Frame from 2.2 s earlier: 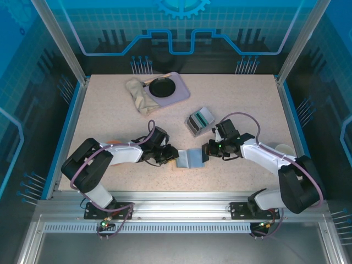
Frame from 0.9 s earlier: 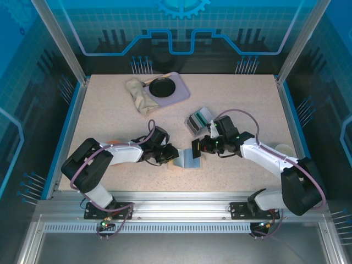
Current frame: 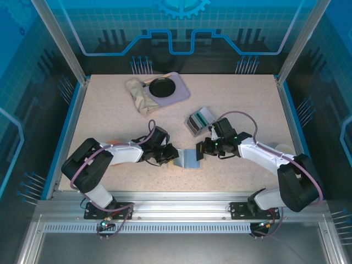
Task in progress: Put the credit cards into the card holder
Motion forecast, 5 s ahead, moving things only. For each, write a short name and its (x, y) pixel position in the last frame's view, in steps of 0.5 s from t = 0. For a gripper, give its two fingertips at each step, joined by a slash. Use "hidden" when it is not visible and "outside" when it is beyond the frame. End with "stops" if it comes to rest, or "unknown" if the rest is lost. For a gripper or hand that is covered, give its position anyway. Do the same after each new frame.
black credit card: (200, 151) (199, 155) (199, 154) (200, 154) (198, 154) (194, 153) (187, 154) (189, 154) (189, 154) (189, 153) (188, 156)
robot's left gripper: (176, 158)/(178, 157) (176, 158)/(178, 157) (176, 159)/(178, 158) (176, 159)/(178, 158) (176, 159)/(178, 158) (176, 159)/(178, 158) (173, 157)/(176, 155) (170, 157)/(175, 154) (169, 155)/(175, 153) (171, 158)/(176, 156) (167, 161)/(172, 159)
robot's right gripper: (203, 150)/(203, 150) (202, 154)/(202, 154) (202, 151)/(202, 151) (203, 153)/(203, 153) (199, 152)/(199, 152) (194, 151)/(194, 151) (190, 152)/(190, 152) (191, 153)/(191, 153) (192, 153)/(192, 153) (191, 150)/(191, 150) (191, 155)/(191, 155)

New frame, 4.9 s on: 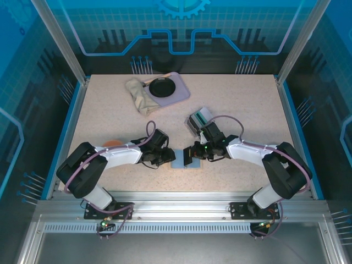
black credit card: (188, 156) (189, 156) (189, 157) (188, 157) (183, 157) stops
robot's left gripper: (167, 161)/(173, 159) (168, 161)/(171, 160) (169, 160)/(171, 160) (170, 160)/(171, 160) (170, 160)/(171, 160) (170, 160)/(171, 160) (171, 160)/(172, 159) (169, 159)/(173, 158) (166, 140)/(174, 137) (168, 138)/(176, 132) (167, 138)/(176, 132)
robot's right gripper: (191, 155)/(191, 155) (193, 155)/(193, 155) (192, 157)/(192, 157) (192, 156)/(192, 156) (187, 157)/(187, 157) (185, 157)/(188, 158) (184, 157)/(187, 157) (188, 145)/(192, 146) (200, 116)/(207, 115) (191, 123)/(197, 119) (192, 123)/(198, 119)

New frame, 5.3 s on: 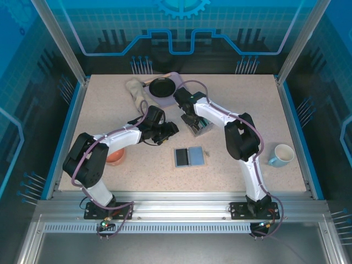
black credit card: (194, 124) (195, 124) (196, 123) (197, 120) (197, 115) (193, 115) (189, 118) (187, 134) (185, 151) (187, 153) (188, 154)
robot's left gripper: (167, 138)/(176, 132) (167, 139)/(176, 133) (167, 139)/(176, 133) (167, 139)/(176, 133) (171, 132)/(179, 124) (183, 120)/(186, 114) (186, 116)/(186, 116) (180, 133)/(180, 133) (181, 150)/(181, 150) (182, 153)/(182, 153) (184, 154)/(184, 154)
robot's right gripper: (193, 122)/(198, 118) (194, 121)/(198, 117) (195, 119)/(197, 118) (195, 117)/(195, 117) (200, 110)/(200, 110) (196, 110)/(196, 110) (196, 112)/(196, 112) (198, 131)/(206, 133) (200, 150)/(210, 151) (199, 152)/(207, 153) (202, 152)/(207, 153)

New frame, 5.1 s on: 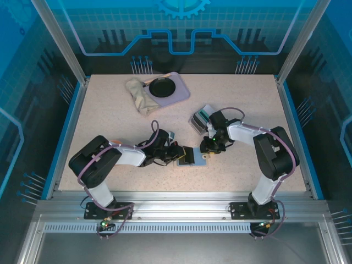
blue card holder wallet: (191, 156) (191, 157) (190, 158) (190, 160) (190, 160) (191, 160) (191, 161) (192, 161) (192, 162) (190, 162) (188, 163)
black credit card: (188, 155) (191, 156) (192, 158) (191, 159) (189, 160) (191, 160) (193, 160) (194, 160) (195, 161) stops
robot's left gripper: (185, 154)/(185, 154) (187, 156)/(187, 156) (187, 158)/(187, 158) (185, 160)/(185, 160) (183, 159)/(183, 159) (187, 159)/(187, 159) (189, 159)/(189, 159) (190, 159)/(190, 159) (189, 160)/(189, 160) (192, 161)/(192, 161) (186, 157)/(193, 156)
robot's right gripper: (202, 152)/(207, 153) (202, 152)/(207, 153) (202, 152)/(207, 153) (203, 153)/(207, 153) (203, 153)/(207, 153) (203, 153)/(207, 153) (198, 152)/(207, 153) (201, 156)/(210, 156) (207, 159)/(209, 160) (205, 160)/(206, 160) (206, 157)/(211, 157)

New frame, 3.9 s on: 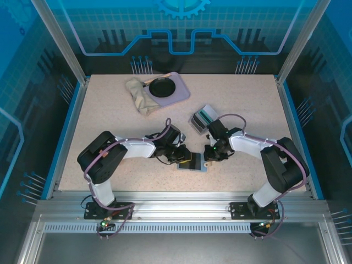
clear box of cards: (203, 120) (203, 120) (203, 120) (203, 120) (203, 120) (203, 120) (203, 120) (197, 124) (191, 127) stops
robot's left gripper: (189, 160)/(190, 159) (193, 161)/(193, 160) (188, 160)/(193, 159) (179, 149)/(187, 148) (165, 145)/(176, 140) (163, 141)/(175, 135) (163, 142)/(175, 137) (163, 142)/(175, 137) (163, 143)/(176, 137) (166, 143)/(177, 136) (174, 134)/(182, 128)
robot's right gripper: (207, 160)/(209, 160) (205, 160)/(207, 160) (205, 159)/(208, 159) (211, 142)/(221, 143) (212, 116)/(223, 119) (209, 105)/(220, 108) (205, 108)/(215, 111) (197, 116)/(206, 119) (195, 116)/(204, 119) (202, 113)/(213, 113) (198, 121)/(207, 120)

